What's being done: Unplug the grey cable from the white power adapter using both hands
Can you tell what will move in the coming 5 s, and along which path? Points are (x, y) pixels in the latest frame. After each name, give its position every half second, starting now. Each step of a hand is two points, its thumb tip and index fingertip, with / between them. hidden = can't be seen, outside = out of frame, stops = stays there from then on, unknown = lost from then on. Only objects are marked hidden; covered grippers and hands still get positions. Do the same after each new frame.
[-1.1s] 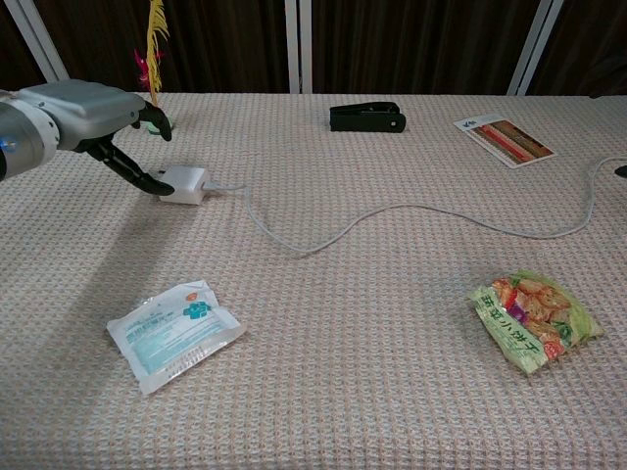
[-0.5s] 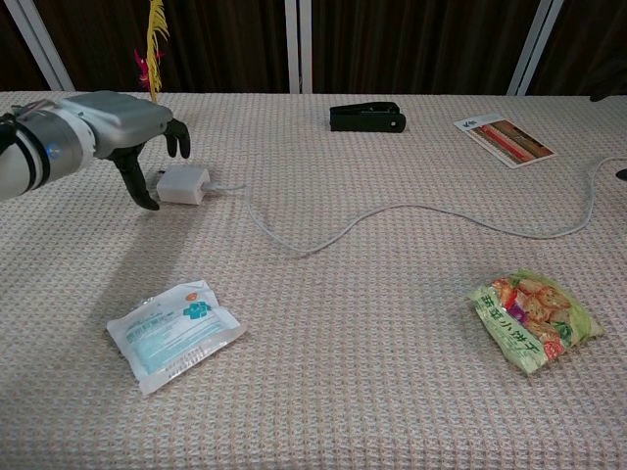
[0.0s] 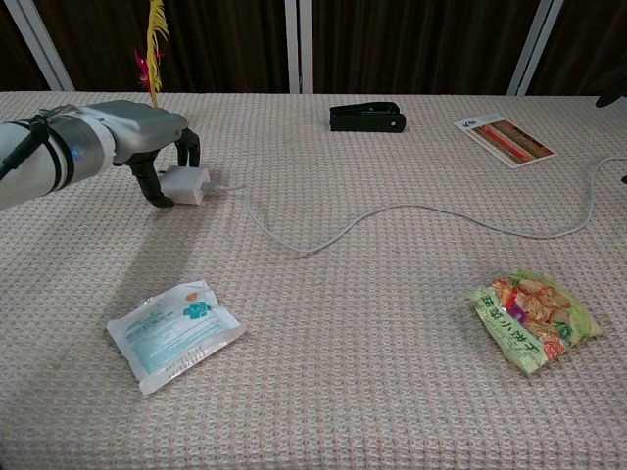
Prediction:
white power adapter: (183, 185) (183, 185) (183, 185) (199, 177) (228, 152) (280, 143) (299, 134) (308, 130) (311, 128) (298, 123) (238, 131)
grey cable: (416, 208) (416, 208) (416, 208) (421, 207) (431, 204) (454, 200) (462, 198) (467, 196) (469, 195) (469, 194) (487, 184)
left robot hand: (170, 204)/(194, 168) (172, 202)/(190, 168) (173, 203)/(186, 169) (190, 195)/(202, 160) (222, 172)/(230, 132) (274, 165)/(279, 123) (292, 157)/(295, 115) (303, 152)/(304, 110) (305, 150)/(306, 107) (292, 145)/(293, 102) (234, 151)/(236, 111)
right robot hand: (622, 179)/(598, 105) (620, 182)/(597, 108) (616, 182)/(593, 111) (602, 164)/(576, 98) (477, 115)/(453, 49) (345, 105)/(343, 64) (332, 121)/(355, 104) (340, 134)/(346, 115) (338, 134)/(343, 117) (343, 128)/(349, 111) (390, 102)/(398, 88)

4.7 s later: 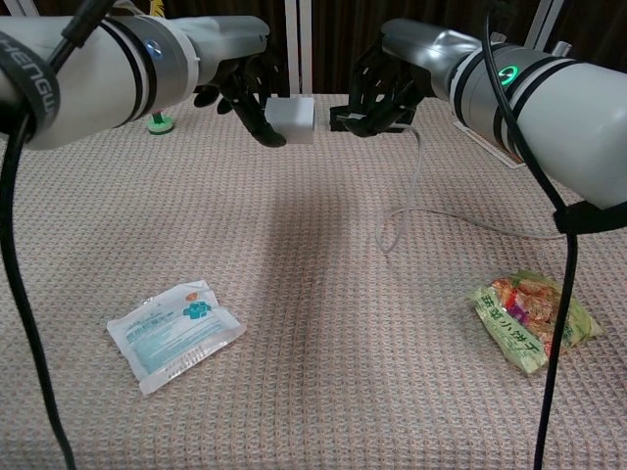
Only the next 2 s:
white power adapter: (289, 120) (205, 138) (199, 176) (195, 184) (195, 184)
grey cable: (469, 194) (500, 178) (505, 190) (493, 226) (493, 226)
left robot hand: (283, 142)/(284, 100) (201, 158)/(204, 118) (189, 183)/(196, 143) (88, 124)/(86, 44) outside
right robot hand: (346, 123)/(354, 108) (419, 88)/(427, 74) (417, 120)/(414, 107) (458, 95)/(460, 39) outside

